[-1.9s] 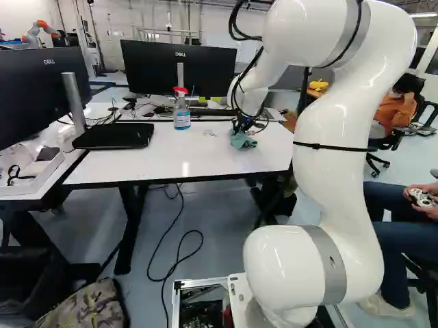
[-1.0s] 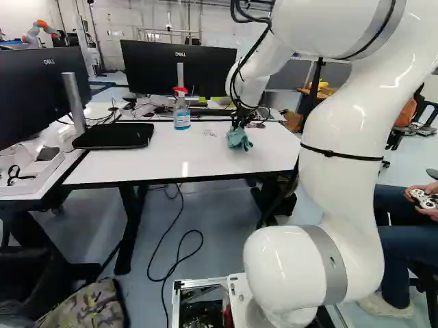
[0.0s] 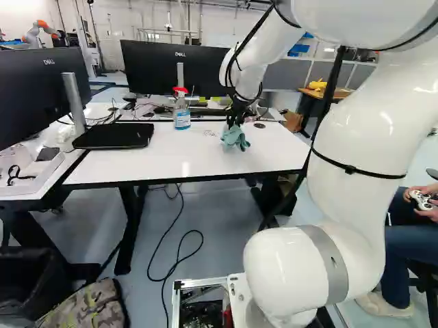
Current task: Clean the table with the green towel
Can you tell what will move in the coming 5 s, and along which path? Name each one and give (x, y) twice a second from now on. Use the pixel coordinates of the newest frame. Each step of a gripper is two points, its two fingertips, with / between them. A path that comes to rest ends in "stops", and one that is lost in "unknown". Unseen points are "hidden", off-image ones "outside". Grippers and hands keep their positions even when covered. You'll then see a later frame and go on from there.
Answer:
green towel: (235, 137) (231, 126) (224, 122) (220, 126) (217, 128) (215, 130) (214, 131) (214, 132) (212, 132) (210, 132) (207, 132)
robot's right gripper: (230, 132)/(233, 132) (228, 119)/(230, 120) (221, 115)/(223, 115) (218, 118)/(221, 118) (215, 121)/(218, 121) (209, 122)/(211, 122) (209, 127)/(211, 127) (209, 129)/(211, 129) (209, 130)/(211, 130) (209, 130)/(211, 130) (203, 128)/(206, 128)

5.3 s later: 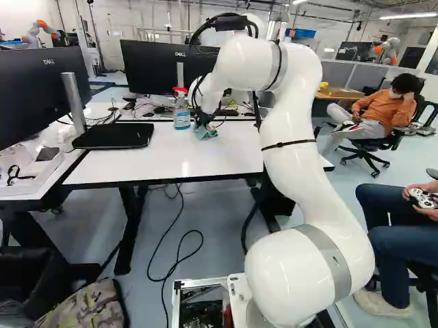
green towel: (205, 132) (209, 134) (213, 136) (218, 137) (222, 136) (221, 133) (216, 132) (210, 134) (209, 137) (214, 138) (221, 138)
robot's right gripper: (199, 128)/(201, 128) (199, 132)/(201, 132) (205, 134)/(208, 134) (214, 135)/(216, 135) (220, 133)/(223, 133) (217, 129)/(220, 129) (210, 128)/(213, 128) (203, 129)/(206, 129) (203, 133)/(205, 133) (209, 136)/(212, 136) (218, 136)/(220, 136)

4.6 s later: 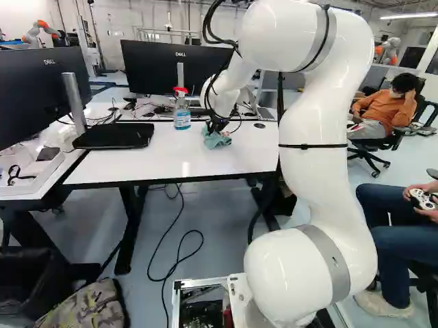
green towel: (216, 138) (222, 138) (226, 135) (224, 133) (221, 131) (219, 131) (217, 131) (216, 131) (217, 132) (219, 131) (220, 128)
robot's right gripper: (211, 136)/(214, 136) (220, 136)/(222, 136) (224, 133)/(227, 133) (222, 129)/(224, 129) (215, 128)/(217, 128) stops

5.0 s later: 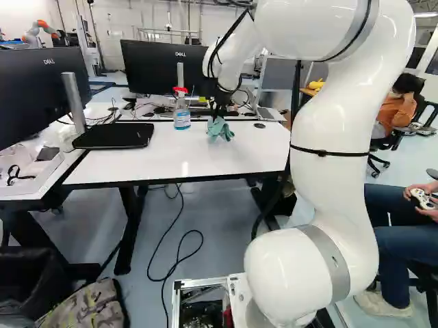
green towel: (220, 128) (220, 124) (217, 123) (215, 125) (213, 128) (212, 130) (213, 131) (213, 133) (213, 133) (210, 134) (207, 135)
robot's right gripper: (215, 125)/(217, 125) (216, 119)/(218, 119) (214, 116)/(216, 116) (211, 116)/(214, 116) (209, 121)/(211, 121) (208, 126)/(211, 126) (209, 128)/(211, 128) (209, 130)/(211, 130) (209, 132)/(211, 132) (207, 131)/(210, 131) (200, 130)/(203, 130)

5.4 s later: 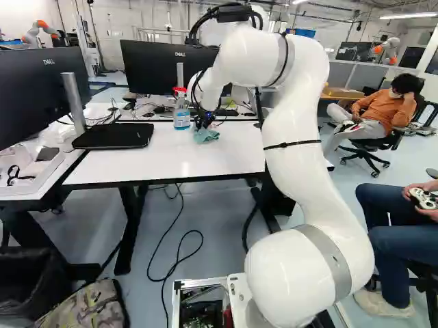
green towel: (205, 135) (210, 138) (216, 138) (217, 135) (214, 135) (209, 136) (209, 136) (215, 137) (218, 135) (216, 131) (211, 130)
robot's right gripper: (200, 133)/(202, 133) (203, 137)/(205, 136) (212, 137)/(214, 137) (213, 134)/(215, 134) (207, 131)/(210, 131) (201, 132)/(204, 132) (203, 136)/(205, 136) (211, 136)/(213, 136) (214, 133)/(216, 133) (212, 129)/(214, 129) (205, 128)/(207, 128)

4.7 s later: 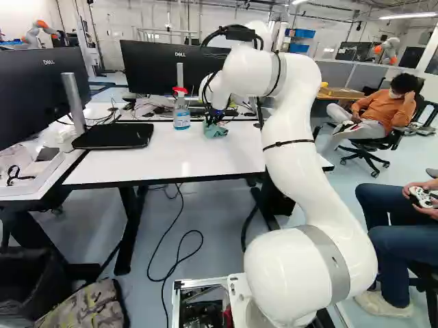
green towel: (215, 130) (208, 130) (205, 134) (207, 135) (207, 135) (208, 135) (210, 135) (214, 134) (221, 133) (231, 134) (240, 135)
robot's right gripper: (209, 128)/(212, 128) (202, 129)/(204, 129) (199, 132)/(201, 132) (202, 134)/(204, 134) (202, 132)/(205, 132) (204, 131)/(206, 131) (205, 132)/(208, 132) (207, 130)/(209, 130) (216, 131)/(218, 131) (226, 131)/(228, 131) (235, 131)/(238, 131)

